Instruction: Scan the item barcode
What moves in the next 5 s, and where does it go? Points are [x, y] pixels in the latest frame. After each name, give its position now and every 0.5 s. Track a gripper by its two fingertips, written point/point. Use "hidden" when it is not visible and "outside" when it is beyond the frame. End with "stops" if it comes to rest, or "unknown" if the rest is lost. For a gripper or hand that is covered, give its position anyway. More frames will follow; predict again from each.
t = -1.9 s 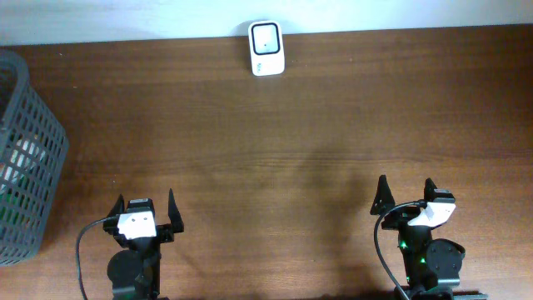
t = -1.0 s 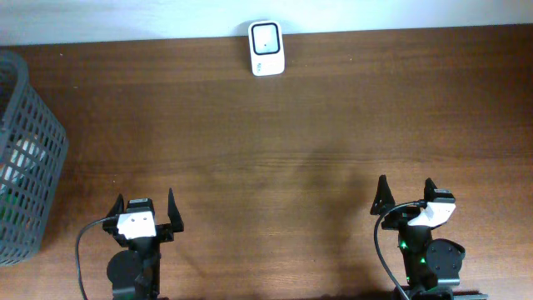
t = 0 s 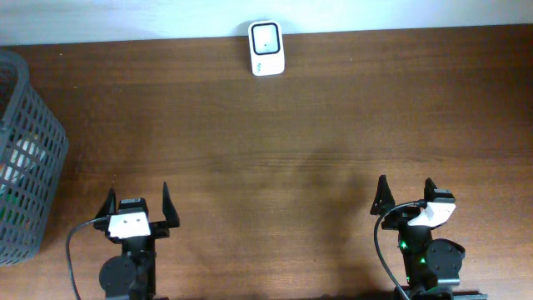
robot's left gripper: [113, 191]/[162, 185] [97, 172]/[152, 165] [86, 123]/[143, 120] [96, 90]/[148, 88] outside outside outside outside/[15, 192] outside/[9, 196] outside [1, 71]/[28, 48]

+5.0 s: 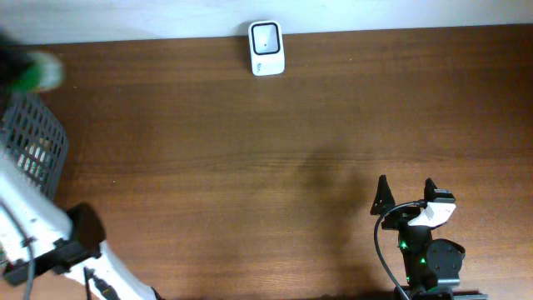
green-lidded jar: [37, 72] [162, 102] [240, 129] [241, 138] stops
robot's left gripper: [1, 71]/[28, 48] [187, 73]/[216, 69] [230, 117]/[254, 116] [223, 128]/[258, 126] [154, 57]/[201, 48] outside outside outside/[8, 153] outside/[32, 166] [19, 174]/[26, 173] outside/[3, 161]

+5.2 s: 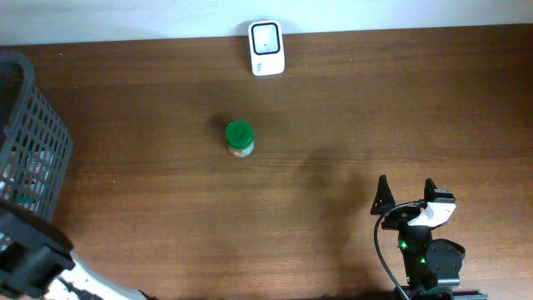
white tube with gold cap: hidden [94, 79] [138, 108] [191, 146] [216, 165] [222, 169] stops
robot's left gripper: outside [14, 67]/[19, 66] [162, 100]/[166, 100] [194, 145]/[197, 145] [205, 156]/[227, 153] [178, 138]/[215, 129] outside/[1, 72] outside outside/[5, 154] outside/[1, 166] outside

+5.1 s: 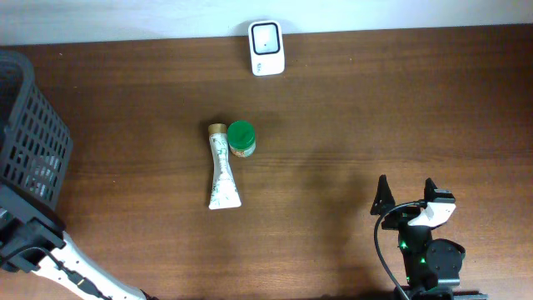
small orange packet: hidden hidden [111, 96] [149, 131] [188, 166] [196, 173] stops
robot's left gripper: outside outside [124, 82]/[125, 82] [189, 145]/[189, 145] [185, 163]/[206, 159] [3, 91]/[38, 71] outside outside outside outside outside

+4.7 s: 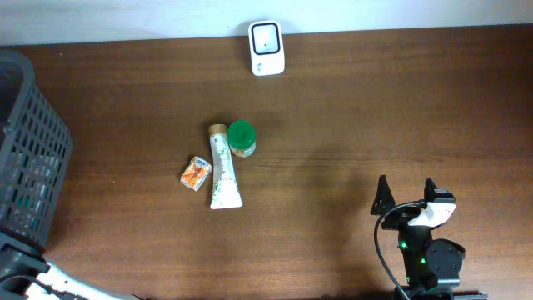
teal wipes pack: hidden hidden hidden [102, 107] [144, 131] [176, 155] stops
robot's left gripper: outside outside outside [84, 118]/[84, 118] [155, 155]/[155, 155] [152, 163]/[170, 156] [129, 129]/[156, 122] [31, 72]/[67, 61] [31, 63]/[71, 52] [29, 67]/[69, 56] [5, 80]/[45, 65]

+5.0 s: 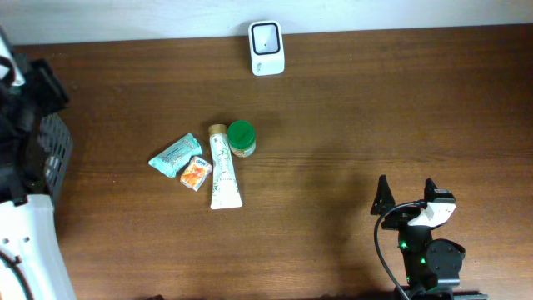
robot's left gripper: [5, 80]/[45, 65] outside/[5, 90] outside outside outside outside/[11, 191] [2, 212]/[30, 203] [10, 210]/[10, 210] outside outside outside/[26, 193]

